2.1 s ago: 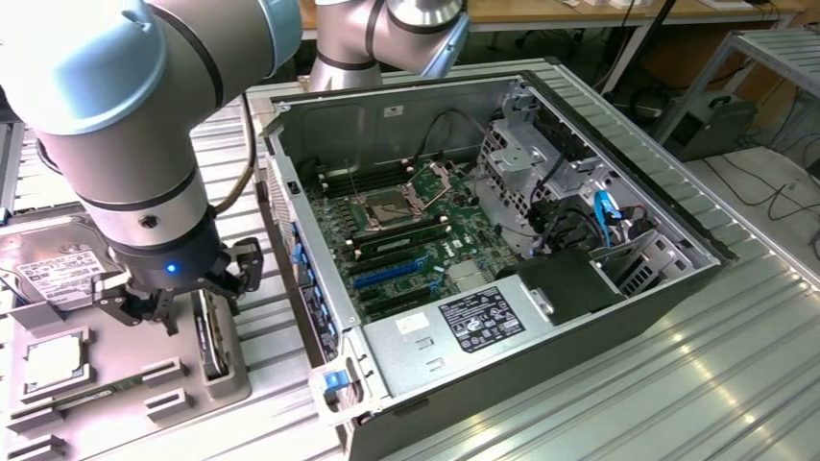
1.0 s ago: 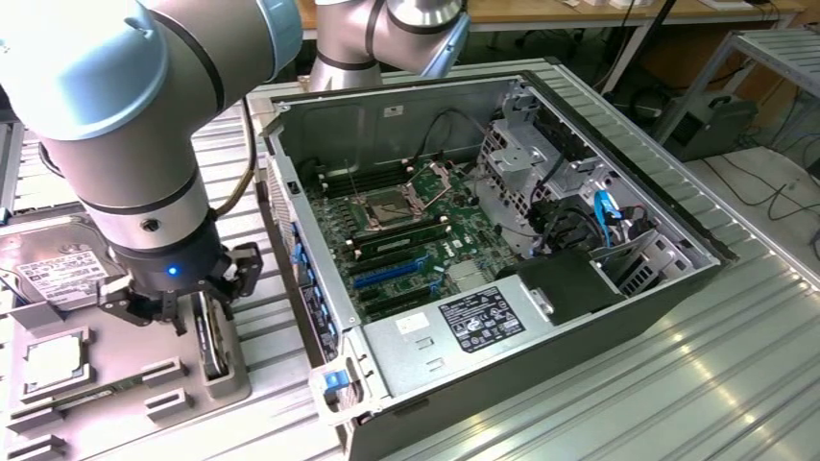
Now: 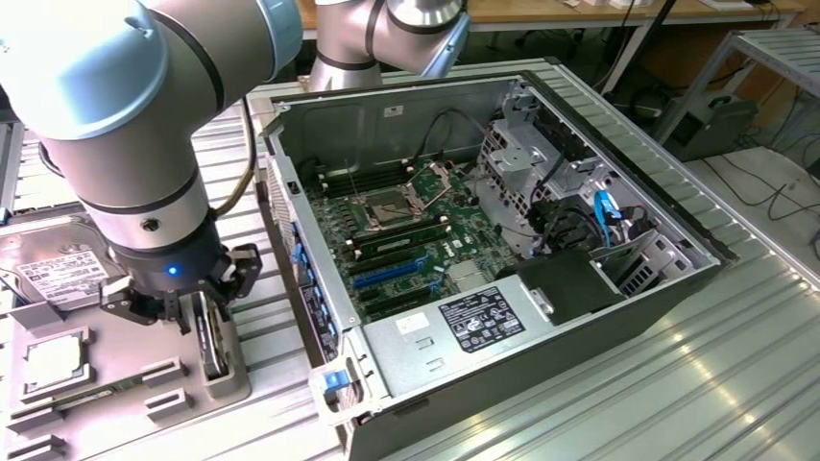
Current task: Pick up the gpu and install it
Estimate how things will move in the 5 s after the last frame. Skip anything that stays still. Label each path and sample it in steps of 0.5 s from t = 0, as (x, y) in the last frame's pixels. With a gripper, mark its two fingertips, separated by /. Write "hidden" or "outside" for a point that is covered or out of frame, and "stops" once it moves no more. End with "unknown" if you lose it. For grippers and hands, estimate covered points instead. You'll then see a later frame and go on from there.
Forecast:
graphics card: (208, 325) (208, 325) (208, 325) (208, 325) (208, 325) (208, 325) (208, 325) (207, 324) (203, 320) (200, 315) (196, 310)
gripper: (225, 314)/(190, 325) (224, 313)/(189, 323) (223, 313)/(190, 323) (220, 314)/(194, 322) (219, 315)/(195, 322) (216, 316)/(198, 321) (216, 316)/(198, 321) (216, 315)/(198, 321) (214, 311)/(195, 317) (211, 305)/(192, 311) (208, 298)/(189, 304)

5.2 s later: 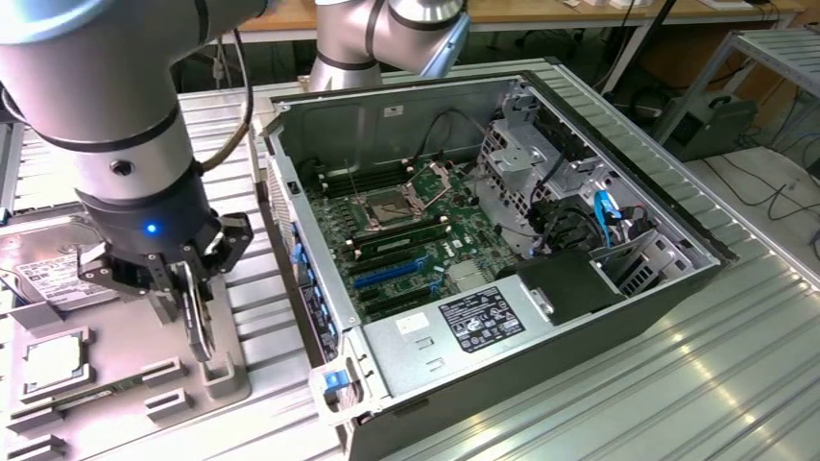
graphics card: (195, 309) (188, 296) (181, 283) (173, 268) (166, 252) (158, 235) (151, 217) (143, 200) (137, 187) (134, 181) (135, 177)
gripper: (206, 292)/(186, 298) (199, 276)/(178, 282) (195, 266)/(173, 272) (188, 249)/(164, 255) (182, 236)/(158, 242) (175, 220)/(150, 226) (169, 204)/(142, 209) (162, 187)/(133, 192) (154, 168)/(124, 173) stops

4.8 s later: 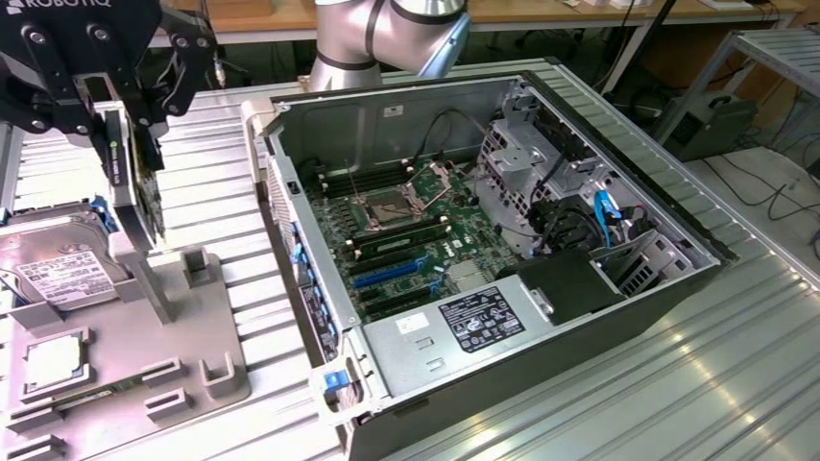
graphics card: (132, 178) (139, 177) (149, 176) (161, 173) (172, 170) (182, 167) (192, 165) (202, 163) (220, 159) (250, 154) (274, 150)
gripper: (152, 163)/(122, 168) (160, 162)/(130, 167) (171, 160)/(141, 165) (176, 159)/(147, 164) (188, 157)/(159, 162) (193, 157)/(164, 162) (200, 155)/(172, 160) (209, 154)/(182, 159) (230, 151)/(203, 155) (259, 146)/(234, 150) (280, 143)/(255, 147)

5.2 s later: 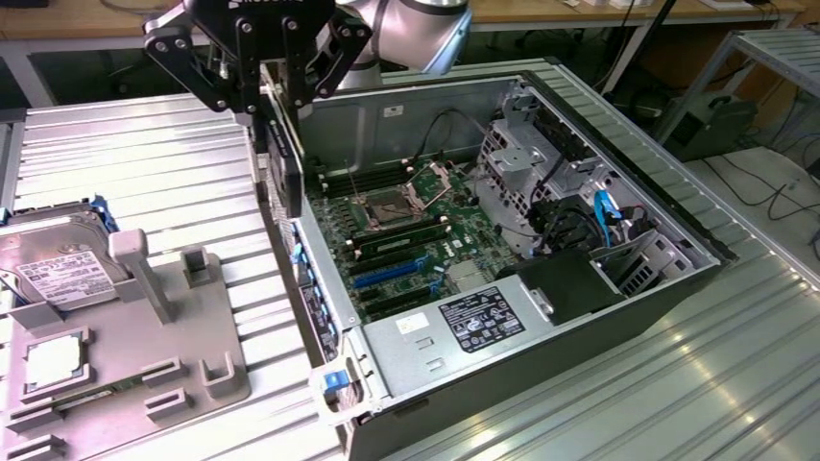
graphics card: (283, 149) (300, 146) (312, 145) (318, 145) (323, 145) (328, 143) (334, 142) (338, 141) (344, 140) (349, 139) (355, 138)
gripper: (290, 141)/(266, 145) (311, 138)/(287, 142) (315, 137)/(291, 141) (320, 136)/(297, 140) (324, 136)/(301, 139) (330, 135)/(307, 138) (335, 134)/(313, 138) (339, 133)/(317, 137) (344, 132)/(322, 136) (348, 132)/(327, 135) (353, 131)/(331, 135)

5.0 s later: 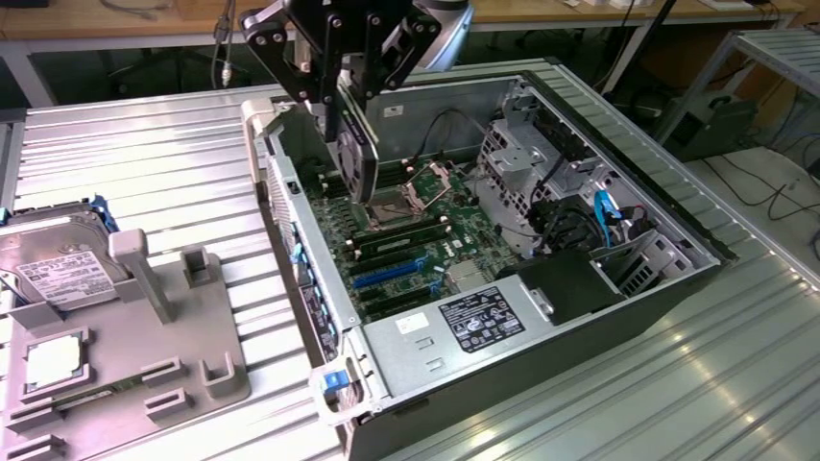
graphics card: (355, 138) (360, 138) (364, 137) (368, 137) (372, 137) (376, 136) (380, 136) (383, 136) (387, 135) (392, 134) (397, 134)
gripper: (353, 131)/(331, 135) (357, 130)/(335, 134) (360, 130)/(339, 133) (365, 129)/(344, 133) (368, 128)/(347, 132) (372, 128)/(351, 132) (376, 127)/(355, 131) (380, 127)/(359, 130) (383, 126)/(363, 130) (388, 125)/(368, 129) (393, 125)/(372, 128)

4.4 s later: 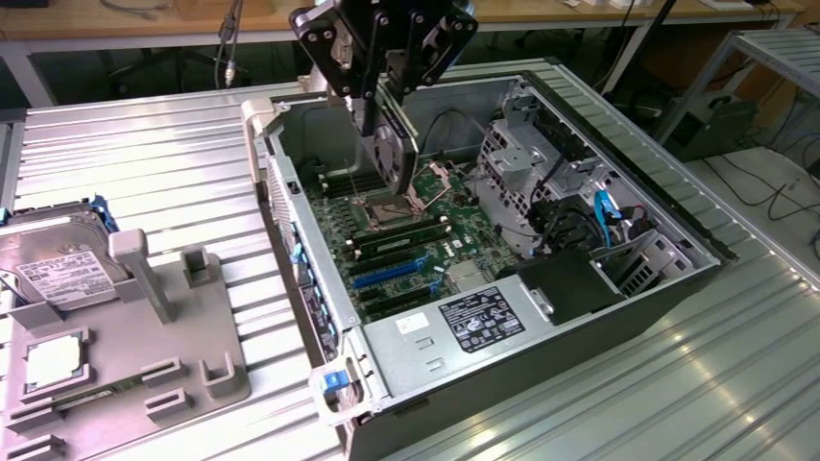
graphics card: (391, 134) (396, 134) (400, 133) (405, 133) (410, 132) (416, 131) (421, 130) (427, 130) (433, 129) (438, 128) (444, 127)
gripper: (387, 126)/(367, 129) (392, 125)/(372, 128) (396, 124)/(377, 128) (400, 123)/(381, 127) (405, 123)/(385, 126) (411, 122)/(391, 125) (417, 121)/(398, 124) (422, 120)/(403, 123) (427, 119)/(408, 122) (432, 118)/(413, 122) (436, 118)/(418, 121)

